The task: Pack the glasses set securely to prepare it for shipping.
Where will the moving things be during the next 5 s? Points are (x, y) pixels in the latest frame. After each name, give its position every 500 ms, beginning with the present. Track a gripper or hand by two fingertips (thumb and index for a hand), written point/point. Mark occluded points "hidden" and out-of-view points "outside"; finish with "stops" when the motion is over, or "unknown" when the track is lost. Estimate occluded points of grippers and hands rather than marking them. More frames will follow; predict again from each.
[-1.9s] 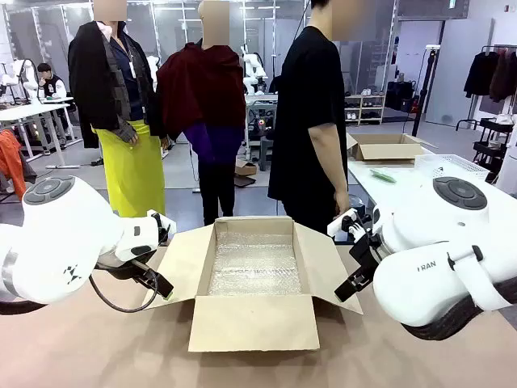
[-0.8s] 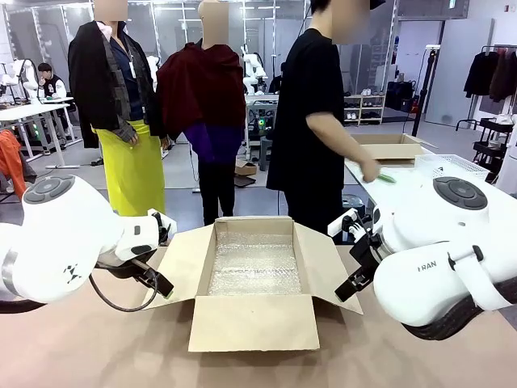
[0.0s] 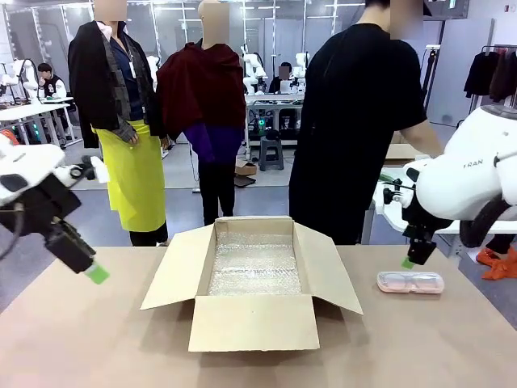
pink glasses case: (410, 282) (410, 282) (410, 282) (410, 282) (410, 282) (410, 282) (410, 281) (412, 272) (406, 235) (339, 216) (279, 234)
green glasses case: (383, 175) (383, 175) (385, 174) (375, 163) (369, 156) hidden hidden hidden hidden hidden hidden
human hand on the right: outside outside (406, 162)/(402, 168) (388, 153)/(386, 160) (378, 148)/(377, 156) (382, 149)/(379, 159) (376, 156)/(372, 163) (368, 158)/(362, 166) (384, 154)/(380, 162) outside outside
human hand on the left: outside outside (376, 166)/(380, 172) (366, 157)/(368, 163) (359, 152)/(361, 158) (358, 153)/(360, 160) outside outside (357, 154)/(360, 159) outside outside
robot's left gripper: (107, 279)/(96, 257) (83, 277)/(74, 256) stops
robot's right gripper: (406, 239)/(403, 266) (415, 239)/(423, 266) (413, 237)/(420, 264) (411, 259)/(420, 284) (408, 271)/(416, 295) (406, 277)/(414, 298) (406, 283)/(410, 295) (407, 273)/(412, 287) (399, 234)/(404, 247) (329, 216)/(332, 228) (258, 234)/(259, 247)

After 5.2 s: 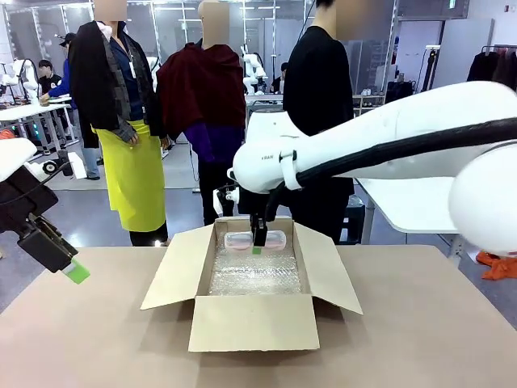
pink glasses case: (255, 241) (257, 255) (260, 261) stops
green glasses case: hidden hidden hidden hidden hidden hidden hidden (355, 180) (358, 186) (368, 205) (386, 243)
human hand on the right: outside outside outside outside outside outside outside (363, 179)/(363, 188) (366, 186)/(369, 194) (371, 204)/(379, 210) (379, 236)/(396, 243)
robot's right gripper: (254, 242)/(255, 254) (256, 255)/(257, 268) (259, 252)/(260, 269) (259, 248)/(261, 266) (259, 248)/(261, 267) (259, 248)/(261, 267) (275, 225)/(274, 243) (320, 212)/(309, 229) (413, 210)/(393, 220) (467, 226)/(439, 234) (463, 226)/(436, 234)

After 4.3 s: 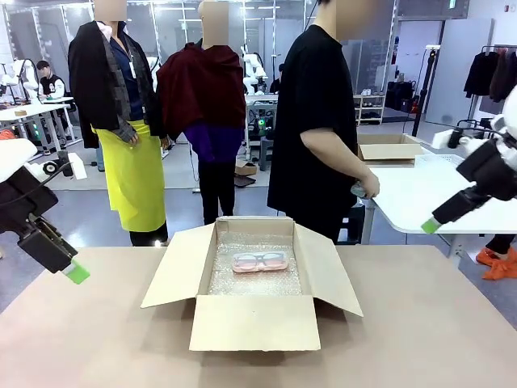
green glasses case: (360, 190) (379, 228) (397, 266) (404, 281) stops
human hand on the right: (368, 191)/(372, 197) (376, 223)/(389, 230) (384, 256)/(406, 263) (378, 265)/(396, 271) (345, 232)/(342, 237) (340, 215)/(328, 221) (353, 209)/(343, 215) (376, 200)/(368, 212) (385, 193)/(379, 207) (381, 189)/(378, 199) (378, 185)/(376, 193)
human hand on the left: outside outside outside outside outside outside outside (366, 140)/(374, 136) (367, 143)/(374, 138) (368, 147)/(375, 142) (369, 151)/(375, 145)
robot's right gripper: (450, 221)/(426, 230) (466, 226)/(438, 234) (463, 226)/(436, 234) (464, 226)/(437, 234) (464, 226)/(437, 234) (464, 227)/(436, 235) (462, 229)/(429, 235) (456, 230)/(421, 233) (436, 241)/(402, 242) (435, 249)/(399, 251) (426, 271)/(392, 271)

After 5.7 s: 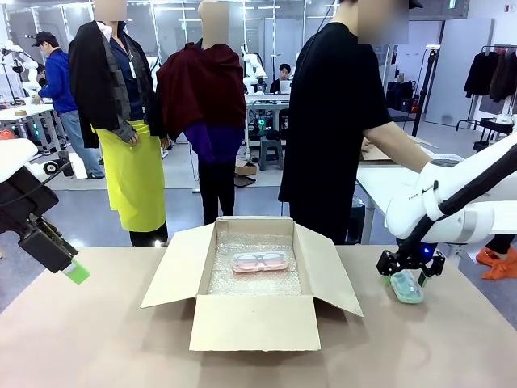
green glasses case: (403, 280) (403, 280) (402, 281) (402, 255) (404, 214) (377, 199) (320, 221) (270, 243) (253, 266) (253, 283) (254, 288)
open brown cardboard box: (389, 149) (389, 149) (389, 149) (389, 149) (389, 149) (389, 149) (389, 146) (393, 148) (400, 164) (402, 172) (402, 172)
bubble wrap sheet: hidden hidden hidden (388, 178) (388, 177) (392, 172) (403, 162) (405, 164) (402, 159) (412, 109) hidden
human hand on the right: outside outside outside (400, 176)/(402, 184) (403, 162)/(401, 170) (390, 154)/(393, 161) (410, 151)/(411, 156) (418, 152)/(415, 158) outside (399, 109)/(405, 113) outside
human hand on the left: (365, 151)/(370, 146) (380, 162)/(389, 160) (388, 184)/(395, 185) (390, 158)/(395, 161) outside outside outside outside outside outside outside
robot's right gripper: (420, 287)/(386, 285) (412, 291)/(388, 289) (409, 290)/(391, 289) (412, 261)/(389, 259) (417, 221)/(395, 222) (382, 205)/(374, 213) (326, 223)/(325, 233) (264, 246)/(261, 258) (260, 269)/(256, 280) (261, 283)/(257, 296) (262, 278)/(257, 293)

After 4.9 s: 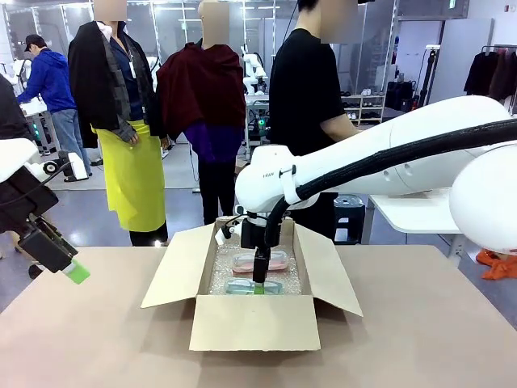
robot's left gripper: (84, 279)/(75, 257) (84, 279)/(75, 257) (84, 279)/(75, 257) (84, 279)/(75, 257) (102, 256)/(84, 252) (134, 225)/(116, 244) (140, 221)/(130, 246) (140, 223)/(137, 250) (141, 223)/(137, 251) (142, 224)/(139, 251) (148, 237)/(147, 264)
robot's right gripper: (262, 280)/(257, 295) (263, 273)/(257, 289) (262, 277)/(257, 292) (262, 276)/(257, 291) (267, 253)/(261, 268) (295, 222)/(286, 238) (349, 213)/(338, 228) (392, 209)/(377, 223) (422, 212)/(400, 225) stops

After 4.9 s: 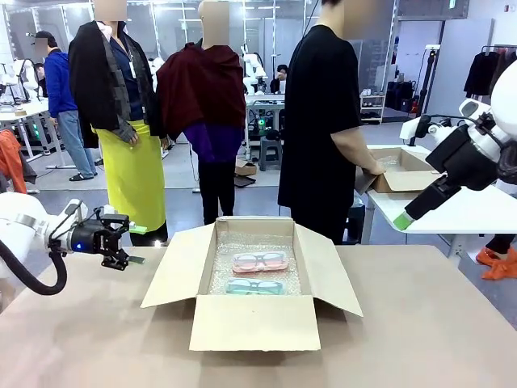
pink glasses case: (260, 262) (260, 262) (260, 262) (259, 262) (254, 260) (249, 259) (208, 258) (168, 264) (143, 263) stops
green glasses case: (254, 288) (254, 288) (254, 288) (253, 288) (248, 286) (244, 285) (200, 283) (153, 289) (126, 288) (127, 291) (128, 293)
open cardboard box with bubble wrap lining: (254, 279) (254, 279) (254, 279) (252, 279) (247, 277) (241, 275) (195, 274) (145, 281) (118, 280) (117, 284) (117, 285)
open brown cardboard box: (402, 171) (402, 171) (401, 170) (400, 169) (399, 169) (398, 168) (397, 168) (397, 170) (394, 170) (391, 170) (390, 154)
human hand on the right: (385, 168)/(381, 174) (384, 168)/(381, 174) (383, 168)/(380, 174) (382, 168)/(378, 174) (380, 168)/(376, 174) (379, 168)/(375, 174) (378, 168)/(374, 174) (380, 168)/(376, 174) (376, 168)/(372, 174) (371, 166)/(367, 173) (361, 154)/(357, 162)
human hand on the left: outside outside (369, 152)/(372, 157) (367, 152)/(370, 157) (367, 152)/(370, 157) (367, 152)/(370, 158) (367, 152)/(370, 158) outside (354, 171)/(351, 179) (350, 170)/(352, 178) (347, 157)/(348, 165)
robot's left gripper: (147, 233)/(146, 260) (156, 245)/(157, 272) (169, 256)/(170, 272) (173, 259)/(174, 267) (172, 261)/(172, 262) (167, 260)/(167, 261) (112, 255)/(112, 256) (65, 255)/(65, 256) (36, 255)/(36, 258) (30, 240)/(34, 271) (17, 232)/(21, 266)

